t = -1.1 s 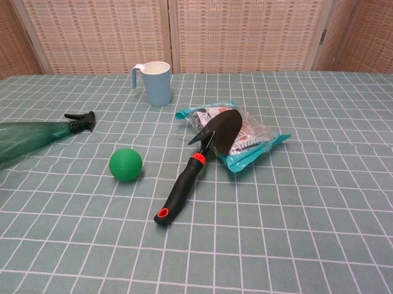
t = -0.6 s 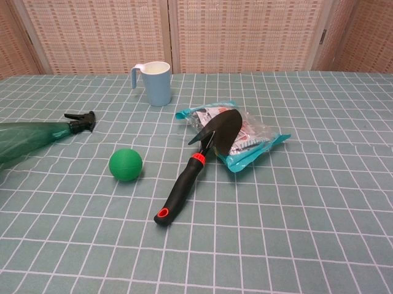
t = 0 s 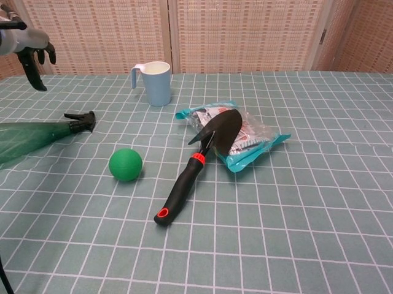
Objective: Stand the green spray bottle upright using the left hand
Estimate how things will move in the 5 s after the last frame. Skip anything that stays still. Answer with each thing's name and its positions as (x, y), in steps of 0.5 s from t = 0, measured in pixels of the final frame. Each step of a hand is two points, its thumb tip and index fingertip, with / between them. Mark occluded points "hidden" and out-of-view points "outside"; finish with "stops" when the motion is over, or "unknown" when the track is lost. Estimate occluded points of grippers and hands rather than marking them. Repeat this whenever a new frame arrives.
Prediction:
green spray bottle: (32, 137) (32, 137) (32, 137) (32, 137) (32, 137) (32, 137) (32, 137) (32, 138) (30, 127) (24, 98) (25, 81)
left robot hand: (45, 89)/(25, 26) (30, 126)/(53, 58) (41, 132)/(66, 60) (43, 136)/(73, 64) (46, 137)/(78, 68) (53, 135)/(82, 67) (56, 133)/(84, 69) (56, 135)/(85, 71) (55, 123)/(80, 62) (42, 94)/(44, 32) (35, 55)/(12, 4)

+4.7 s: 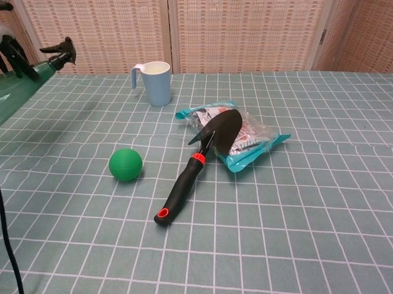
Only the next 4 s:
green spray bottle: (21, 86) (28, 76) (40, 58) (44, 76) (45, 82) stops
left robot hand: (37, 79)/(12, 7) (33, 35)/(12, 1) (29, 10)/(4, 0) (34, 41)/(3, 6) (33, 50)/(2, 13) (31, 53)/(1, 17) (25, 56)/(0, 19) (15, 58)/(0, 21) outside

